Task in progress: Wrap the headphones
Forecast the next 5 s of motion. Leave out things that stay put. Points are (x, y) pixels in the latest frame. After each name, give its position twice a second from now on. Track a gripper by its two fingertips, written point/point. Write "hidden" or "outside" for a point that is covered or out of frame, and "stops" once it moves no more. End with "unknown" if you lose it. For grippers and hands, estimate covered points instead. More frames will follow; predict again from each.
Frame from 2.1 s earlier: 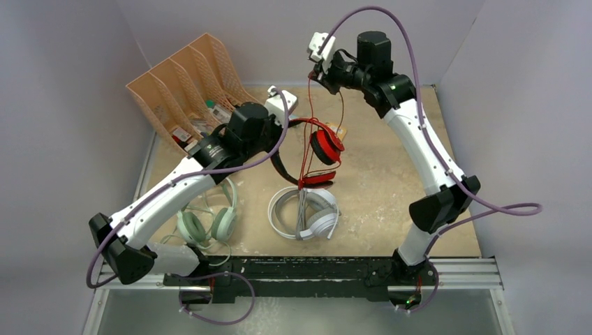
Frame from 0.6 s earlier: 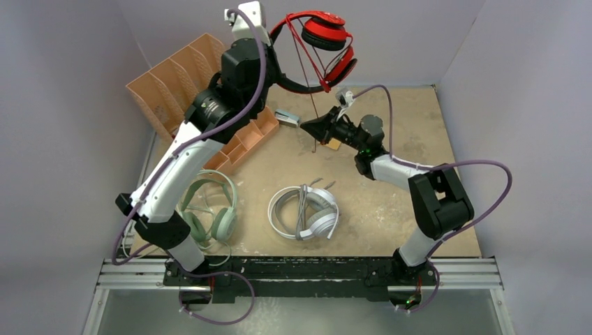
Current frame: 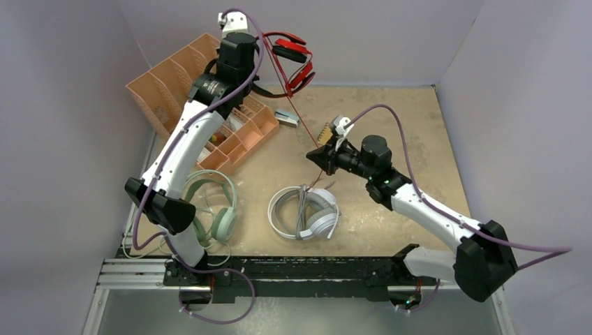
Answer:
red headphones with cable: (283, 66) (291, 89) (299, 113) (305, 134) (305, 147) (307, 153) (306, 155) (305, 155) (303, 155) (308, 160) (312, 165)
robot's left gripper: (240, 65)/(243, 65) (248, 94)/(251, 94) (271, 113)/(273, 114) (276, 122)/(279, 123) (281, 134)/(283, 135) (284, 135)/(286, 136) (287, 139)/(289, 141) (286, 127)/(288, 129) (286, 125)/(287, 127) (288, 136)/(290, 138) (287, 140)/(289, 141)
robot's right gripper: (307, 154)/(307, 154) (318, 138)/(318, 138) (337, 123)/(337, 123) (335, 111)/(337, 109) (324, 105)/(324, 105) (313, 117)/(313, 117) (298, 135)/(298, 135) (293, 134)/(293, 134) (293, 124)/(293, 124) (300, 133)/(301, 133) (317, 144)/(325, 140)

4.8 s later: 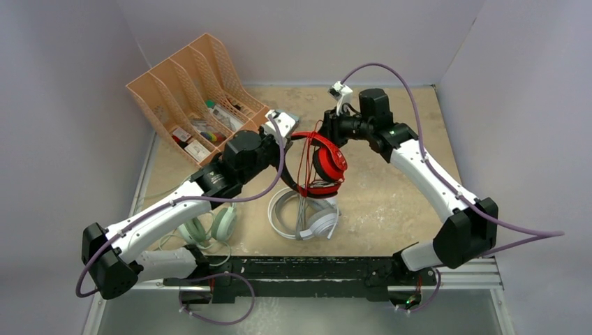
red headphones with cable: (314, 165) (307, 165) (296, 164) (297, 168) (297, 168) (297, 168) (297, 168) (297, 168) (295, 164) (296, 151) (294, 149)
robot's left gripper: (290, 140)/(292, 142) (280, 146)/(282, 147) (270, 148)/(272, 150) (274, 153)/(276, 154) (273, 154)/(275, 155) (274, 153)/(276, 154) (274, 153)/(276, 154) (274, 153)/(276, 154) (271, 143)/(273, 145) (272, 127)/(274, 128) (269, 125)/(271, 127)
robot's right gripper: (311, 141)/(316, 138) (330, 143)/(345, 137) (339, 136)/(354, 128) (318, 117)/(322, 106) (313, 123)/(315, 110) (311, 124)/(312, 115) (310, 123)/(311, 117) (308, 125)/(308, 119) (300, 124)/(300, 124) (289, 118)/(289, 118) (283, 125)/(283, 125)

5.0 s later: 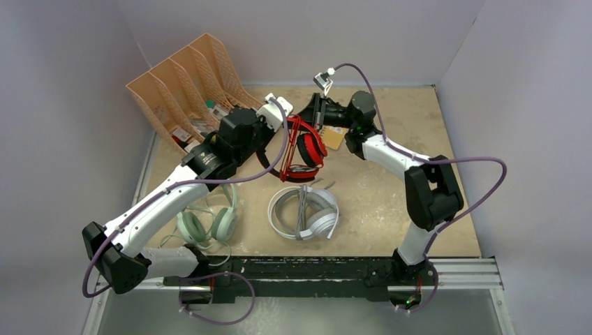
robot's right gripper: (283, 125)/(283, 125) (282, 127)/(282, 127) (284, 132)/(284, 132) (287, 142)/(287, 142) (293, 146)/(293, 146) (292, 148)/(292, 147) (295, 147)/(295, 146) (296, 146)/(295, 144) (298, 145)/(296, 142) (301, 145)/(300, 141) (316, 137)/(322, 132)

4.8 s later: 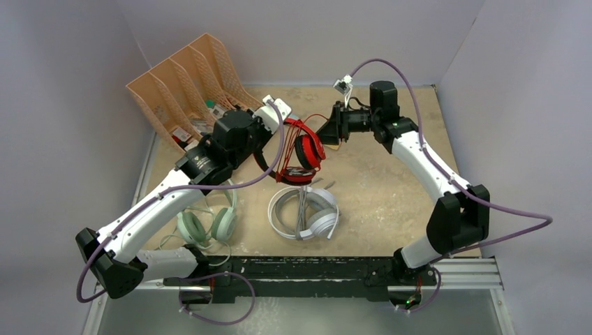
red headphones with cable: (291, 152) (293, 165) (291, 169) (288, 172) (287, 174) (287, 174) (286, 173) (286, 168) (287, 164) (286, 170) (284, 176)
robot's left gripper: (267, 124)/(269, 126) (267, 146)/(269, 147) (265, 151)/(267, 152) (263, 151)/(265, 152) (264, 151)/(266, 153) (265, 151)/(267, 153) (265, 149)/(267, 150) (271, 138)/(273, 140) (271, 125)/(272, 127) (266, 139)/(267, 141) (264, 147)/(265, 149)
robot's right gripper: (310, 141)/(312, 137) (324, 139)/(334, 132) (327, 129)/(347, 117) (319, 127)/(327, 111) (305, 136)/(306, 123) (299, 140)/(298, 133) (296, 141)/(296, 141) (284, 136)/(284, 136) (278, 140)/(278, 140) (303, 131)/(305, 129) (318, 141)/(321, 123)

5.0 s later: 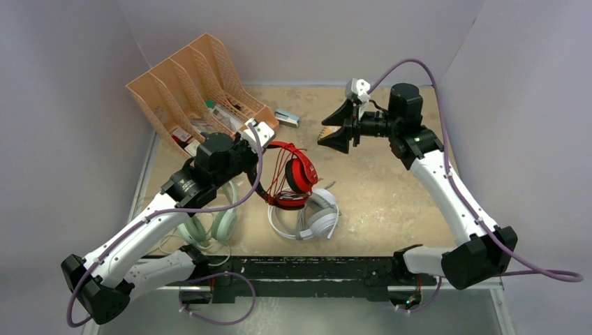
robot's left gripper: (264, 147)/(265, 149) (265, 148)/(267, 150) (265, 149)/(267, 151) (266, 152)/(267, 154) (269, 135)/(270, 137) (274, 129)/(275, 131) (273, 132)/(275, 134) (265, 138)/(267, 141) (266, 138)/(268, 140) (272, 136)/(274, 138) (276, 135)/(277, 137)
robot's right gripper: (317, 141)/(321, 123) (307, 153)/(306, 141) (302, 151)/(302, 150) (298, 144)/(298, 144) (296, 130)/(296, 130) (288, 130)/(288, 131) (299, 133)/(299, 133) (317, 133)/(317, 133) (320, 129)/(320, 129) (296, 131)/(296, 130) (291, 129)/(291, 129)

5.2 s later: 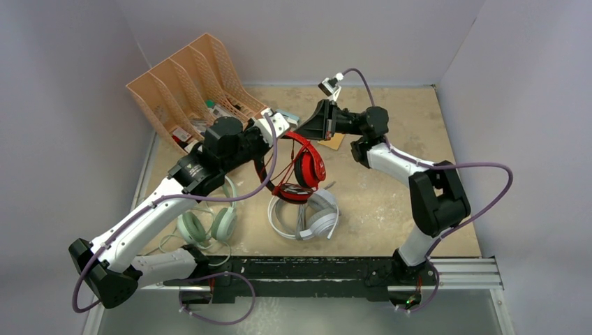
red headphones with cable: (291, 168) (289, 173) (289, 179) (287, 184) (285, 189) (283, 193) (282, 193) (281, 193) (279, 193) (275, 178) (273, 167)
robot's left gripper: (275, 135)/(277, 137) (269, 143)/(271, 145) (265, 161)/(267, 163) (268, 167)/(270, 168) (265, 168)/(267, 169) (265, 168)/(266, 170) (263, 167)/(265, 169) (263, 168)/(265, 170) (259, 167)/(261, 169) (245, 158)/(247, 159) (241, 152)/(243, 152)
robot's right gripper: (292, 133)/(291, 133) (314, 129)/(314, 129) (331, 102)/(331, 102) (335, 121)/(344, 113) (321, 153)/(327, 134) (312, 172)/(314, 148) (313, 179)/(315, 157) (304, 170)/(304, 164) (315, 162)/(316, 161) (317, 183)/(317, 182) (313, 180)/(313, 179)

